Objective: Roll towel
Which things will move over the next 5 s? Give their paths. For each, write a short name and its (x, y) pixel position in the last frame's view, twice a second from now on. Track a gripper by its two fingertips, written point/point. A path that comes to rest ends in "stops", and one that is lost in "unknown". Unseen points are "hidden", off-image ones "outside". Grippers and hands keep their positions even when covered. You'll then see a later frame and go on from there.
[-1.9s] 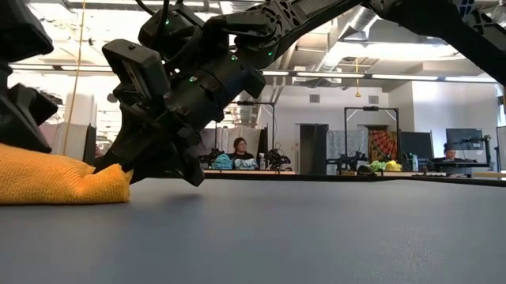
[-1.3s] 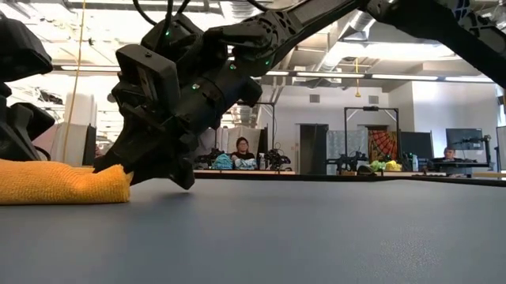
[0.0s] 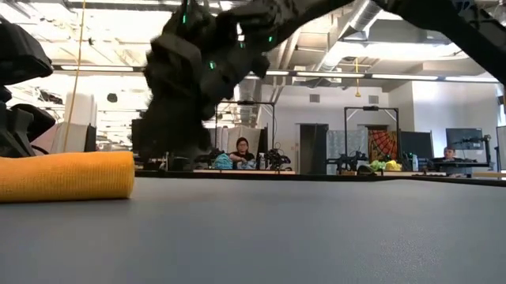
rolled orange towel: (57, 177) (57, 176) (55, 178) (54, 176) (54, 176) (54, 177) (55, 177) (54, 176) (49, 156) (38, 150) (29, 153)
robot's left gripper: (33, 182)/(33, 182) (32, 185)/(32, 185) (34, 189)/(34, 189) (55, 88)/(55, 87) (68, 94)/(37, 78) (48, 162)/(9, 163) (39, 186)/(8, 198) (11, 198)/(9, 199) (42, 144)/(43, 144) (58, 150)/(60, 150) (5, 141)/(6, 143)
robot's right gripper: (129, 146)/(141, 166) (52, 127)/(71, 142) (54, 182)/(69, 189) (56, 179)/(71, 189) (56, 178)/(69, 188) (55, 178)/(69, 187) (55, 177)/(70, 188) (95, 146)/(107, 158) (233, 65)/(231, 83) (295, 24)/(287, 49) (291, 23)/(285, 49)

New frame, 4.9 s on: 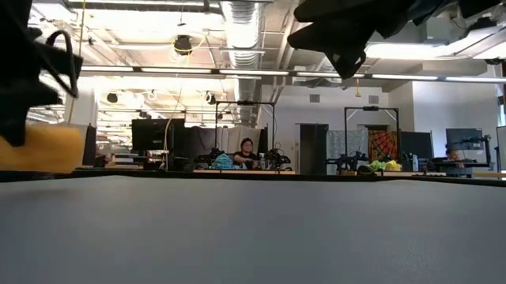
rolled orange towel: (28, 148) (30, 174) (41, 174) (40, 169) (44, 169) (46, 171) (41, 172) (38, 173) (38, 175) (35, 170) (35, 170)
robot's left gripper: (17, 135)/(18, 136) (14, 177)/(14, 181) (39, 162)/(37, 179) (40, 142)/(40, 156) (34, 114)/(32, 120) (14, 163)/(9, 171) outside outside outside outside (23, 134)/(16, 119)
robot's right gripper: (289, 26)/(283, 51) (314, 0)/(303, 33) outside/(329, 23) (324, 5)/(313, 39) (290, 42)/(288, 68) (156, 97)/(167, 115) (81, 138)/(96, 145) (71, 149)/(85, 153) (86, 174)/(100, 177) (92, 184)/(106, 184) (93, 184)/(106, 185)

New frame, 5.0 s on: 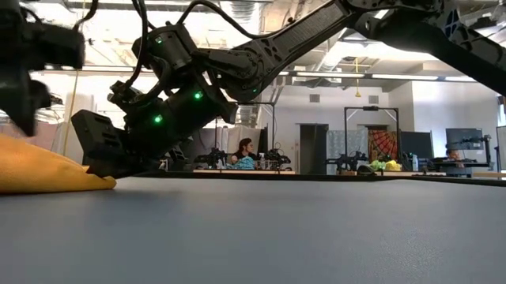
robot's left gripper: (23, 134)/(16, 119) (26, 163)/(7, 155) (24, 177)/(11, 173) (27, 174)/(27, 168) (58, 125)/(55, 115) (137, 87)/(138, 80) (137, 136)/(135, 133) (58, 162)/(40, 161) outside outside outside
robot's right gripper: (93, 184)/(106, 185) (93, 184)/(106, 185) (108, 156)/(119, 159) (162, 78)/(167, 84) (232, 27)/(232, 38) (303, 24)/(301, 33) (321, 55)/(320, 63) (321, 59)/(321, 66) (320, 56)/(320, 64) (319, 37)/(318, 48) (314, 38)/(314, 48)

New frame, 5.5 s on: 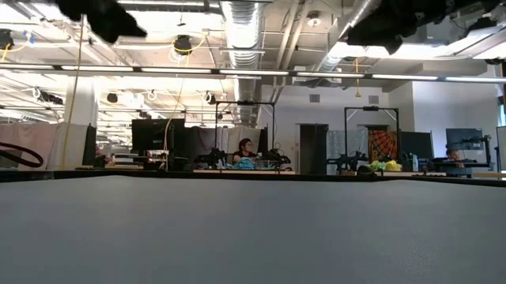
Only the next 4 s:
robot's left gripper: (146, 30)/(135, 19) (127, 61)/(120, 46) (129, 84)/(122, 72) stops
robot's right gripper: (343, 41)/(342, 48) (349, 88)/(350, 94) (357, 107)/(357, 112) (358, 113)/(359, 119) stops

